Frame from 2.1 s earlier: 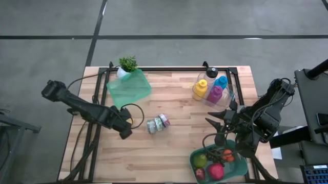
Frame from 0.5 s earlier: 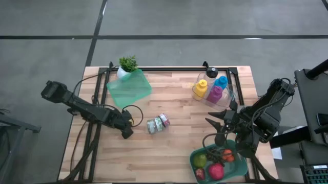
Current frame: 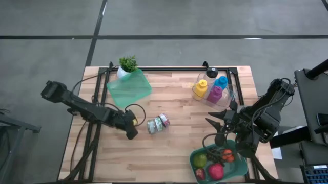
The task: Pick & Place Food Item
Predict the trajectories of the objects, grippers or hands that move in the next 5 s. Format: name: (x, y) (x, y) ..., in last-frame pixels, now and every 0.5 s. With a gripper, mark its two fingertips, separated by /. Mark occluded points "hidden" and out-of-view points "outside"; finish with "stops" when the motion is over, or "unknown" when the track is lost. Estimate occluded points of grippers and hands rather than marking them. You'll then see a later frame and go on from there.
yellow banana: (132, 122) (149, 113) (163, 126) (176, 138) (190, 150) (197, 158) (201, 161) (201, 158) (201, 158) (199, 169) (198, 168)
robot's left gripper: (134, 125)/(135, 127) (152, 114)/(153, 116) (164, 119)/(164, 121) (179, 139)/(179, 142) (191, 154)/(190, 157) (198, 165)/(197, 168) (203, 167)/(202, 170) (204, 161)/(204, 165) (203, 160)/(203, 165) (204, 156)/(203, 168) (206, 152)/(204, 165)

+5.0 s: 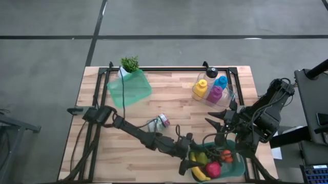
green-labelled tin can: (152, 126) (152, 126) (152, 126) (152, 126) (152, 126) (152, 126) (152, 126) (152, 126) (152, 126) (151, 126) (140, 119)
robot's left gripper: (206, 152)/(204, 165) (190, 137)/(192, 150) (143, 126)/(154, 129) (139, 124)/(150, 123) (143, 127)/(155, 125) (145, 125)/(156, 123) (143, 127)/(154, 125) (144, 128)/(155, 126) (148, 129)/(155, 128) (149, 128)/(153, 128) (145, 127)/(149, 127)

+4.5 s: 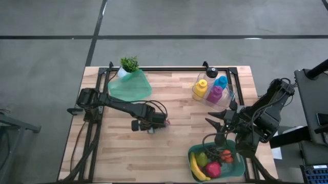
green-labelled tin can: (151, 126) (140, 119) (129, 111) (120, 101) (121, 92) (120, 97) (120, 99) (120, 101) stops
robot's left gripper: (149, 128)/(153, 128) (145, 127)/(149, 127) (131, 116)/(136, 116) (119, 100)/(124, 98) (119, 93)/(123, 90) (118, 99)/(122, 97) (117, 101)/(122, 98) (116, 101)/(124, 97) (116, 100)/(125, 95) (119, 100)/(128, 93) (124, 113)/(135, 108)

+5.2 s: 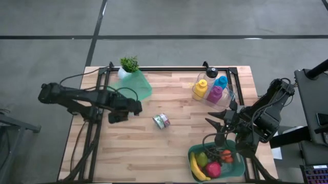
robot's left gripper: (129, 119)/(139, 114) (139, 119)/(149, 115) (148, 121)/(159, 116) (152, 123)/(162, 118) (152, 126)/(163, 121) (153, 124)/(163, 119) (151, 124)/(162, 119) (149, 119)/(159, 115) (149, 116)/(160, 112) (151, 123)/(162, 119) (150, 124)/(160, 119)

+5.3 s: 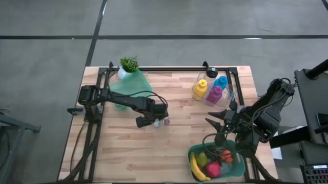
green-labelled tin can: (156, 121) (155, 121) (149, 117) (138, 108) (131, 97) (129, 89) (130, 90) (129, 91) (129, 93) stops
robot's left gripper: (152, 123)/(160, 120) (154, 122)/(158, 121) (150, 121)/(154, 119) (138, 108)/(142, 107) (134, 96)/(138, 94) (128, 88)/(131, 86) (129, 90)/(132, 88) (129, 93)/(132, 91) (128, 94)/(131, 92) (129, 97)/(132, 95) (129, 97)/(134, 94)

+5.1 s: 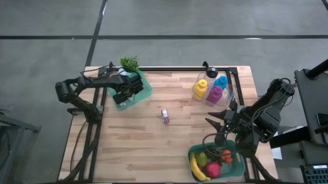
robot's left gripper: (128, 98)/(135, 93) (128, 95)/(135, 90) (130, 90)/(136, 85) (134, 96)/(140, 91) (141, 107)/(148, 105) (148, 108)/(157, 108) (154, 109)/(164, 110) (157, 113)/(167, 111) (161, 116)/(171, 114) stops

